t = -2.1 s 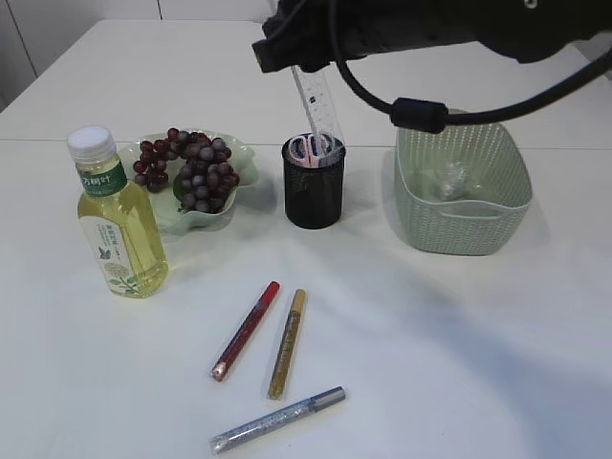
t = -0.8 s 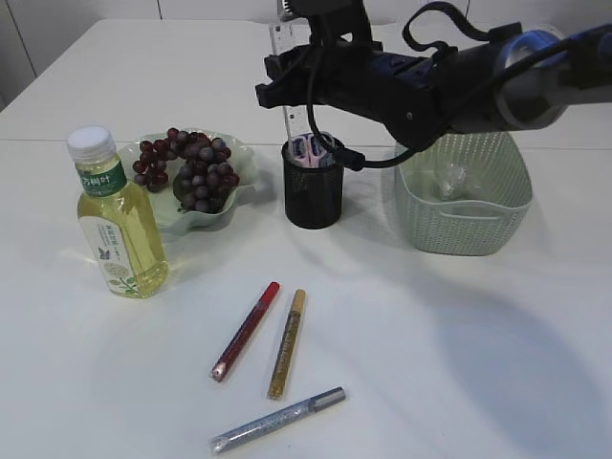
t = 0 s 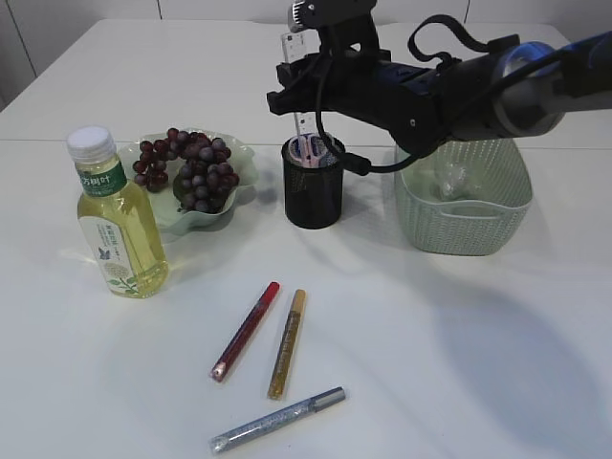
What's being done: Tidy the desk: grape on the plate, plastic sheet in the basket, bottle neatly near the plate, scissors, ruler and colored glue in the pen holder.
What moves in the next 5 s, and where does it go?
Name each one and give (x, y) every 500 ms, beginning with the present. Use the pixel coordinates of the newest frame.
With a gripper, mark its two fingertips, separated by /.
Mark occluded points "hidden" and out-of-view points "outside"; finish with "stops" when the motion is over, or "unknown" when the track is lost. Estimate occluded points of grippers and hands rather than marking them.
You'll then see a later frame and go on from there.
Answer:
clear plastic ruler: (301, 102) (303, 107) (305, 114) (304, 138) (305, 161) stops
robot's left gripper: outside outside outside outside outside outside outside outside (35, 100)/(78, 111) (168, 188)/(203, 202) (220, 240)/(251, 254)
robot's right gripper: (284, 73)/(306, 64) (287, 81)/(308, 73) (289, 85)/(310, 77) (288, 94)/(315, 86) (298, 75)/(327, 67) (352, 100)/(389, 97) (371, 146)/(411, 143) (394, 138)/(434, 137) (532, 110)/(567, 112) (566, 227)/(600, 226) (573, 189)/(609, 191)

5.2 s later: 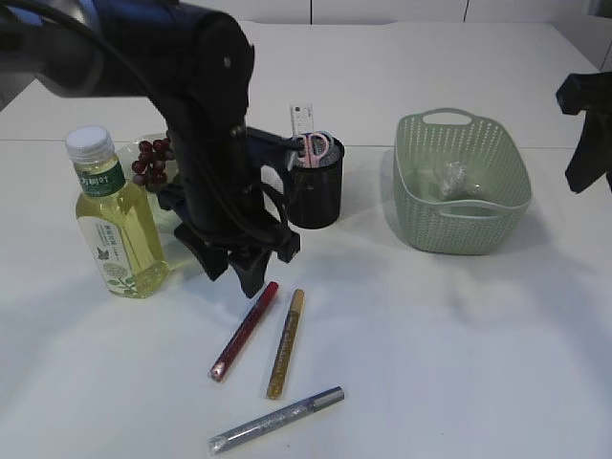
red glitter glue pen: (246, 331) (246, 331) (246, 331) (246, 331) (248, 332) (250, 333) (247, 321) (242, 302) (246, 260) (274, 168) (296, 103)
robot's left gripper: (226, 270)/(256, 284) (233, 308)/(262, 322) (240, 319)/(266, 331) (245, 323)/(270, 334) (246, 328)/(267, 338) (251, 330)/(261, 335) (253, 329)/(261, 332) (251, 293)/(259, 296) (249, 256)/(258, 258) (276, 185)/(284, 188) (304, 103)/(313, 104)

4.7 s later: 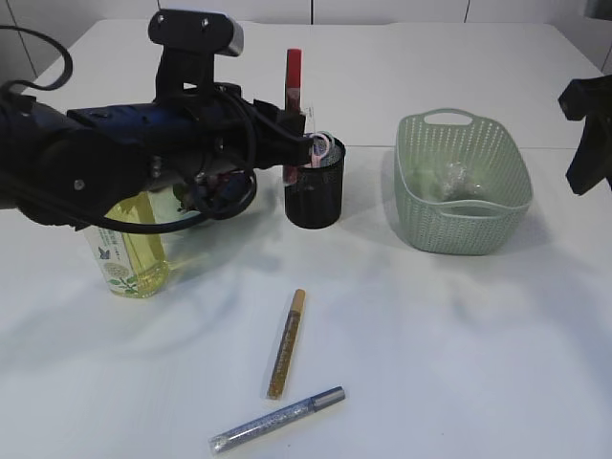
red glitter glue pen: (292, 117) (299, 94) (314, 95) (312, 100) (308, 121) (310, 148) (311, 168) (312, 178) stops
robot's left gripper: (295, 123)/(304, 125) (301, 91)/(310, 93) (318, 85)/(327, 87) (313, 95)/(322, 97) (312, 108)/(321, 110) (312, 110)/(328, 113) (311, 104)/(329, 108) (292, 59)/(312, 62) (261, 73)/(284, 77) (265, 170)/(290, 175) (280, 242)/(303, 248)

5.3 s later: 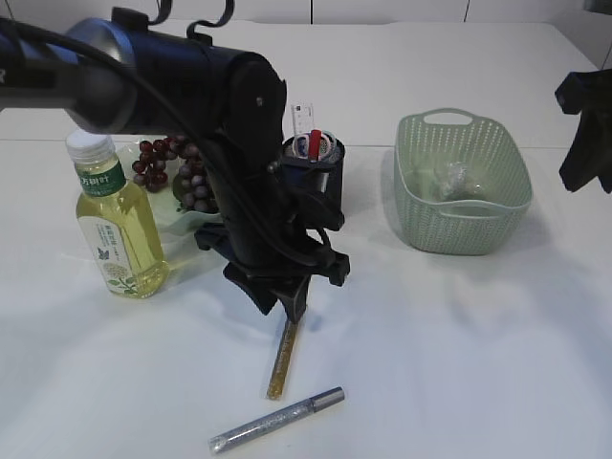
robot's left gripper: (277, 303)/(300, 310) (289, 317)/(312, 324) (283, 324)/(306, 329) (283, 336)/(306, 341) (284, 337)/(307, 342) (286, 335)/(309, 339) (282, 330)/(304, 334) (282, 330)/(304, 334) (282, 332)/(304, 335) (282, 337)/(303, 341) (291, 337)/(295, 337)

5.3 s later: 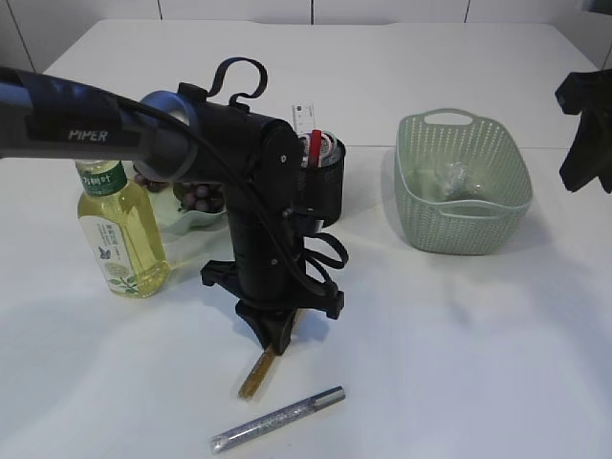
gold glitter glue pen: (274, 348) (265, 302) (284, 238) (314, 145) (317, 94) (310, 98) (306, 110) (298, 116) (296, 134) (296, 154) (296, 175)
robot's left gripper: (281, 343)/(285, 344) (279, 271)/(283, 272) (281, 251)/(284, 252) (334, 133)/(337, 134) (308, 73)/(312, 73) (320, 90)/(324, 91) (303, 104)/(307, 105) (303, 106)/(307, 107) (303, 113)/(311, 114) (299, 114)/(318, 118) (271, 108)/(292, 112)
robot's right gripper: (568, 179)/(602, 180) (568, 179)/(602, 180) (568, 179)/(602, 180) (572, 180)/(606, 180) (579, 181)/outside (583, 181)/outside stops

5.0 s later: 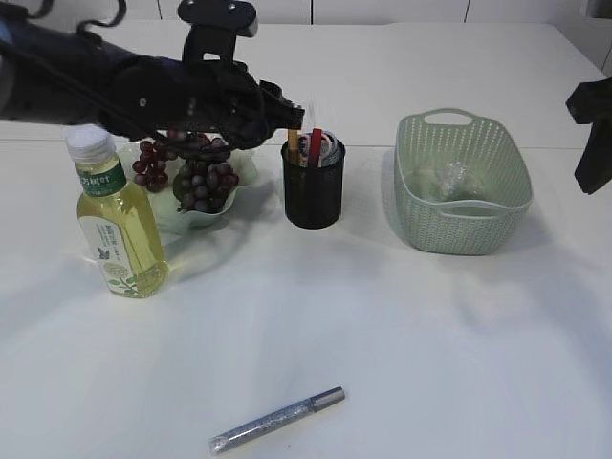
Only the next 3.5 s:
robot's left gripper: (271, 108)/(292, 112) (258, 183)/(279, 196) (264, 300)/(281, 321) (284, 364)/(298, 386) (308, 391)/(320, 417) (301, 397)/(312, 423) (291, 399)/(302, 423) (290, 400)/(302, 424)

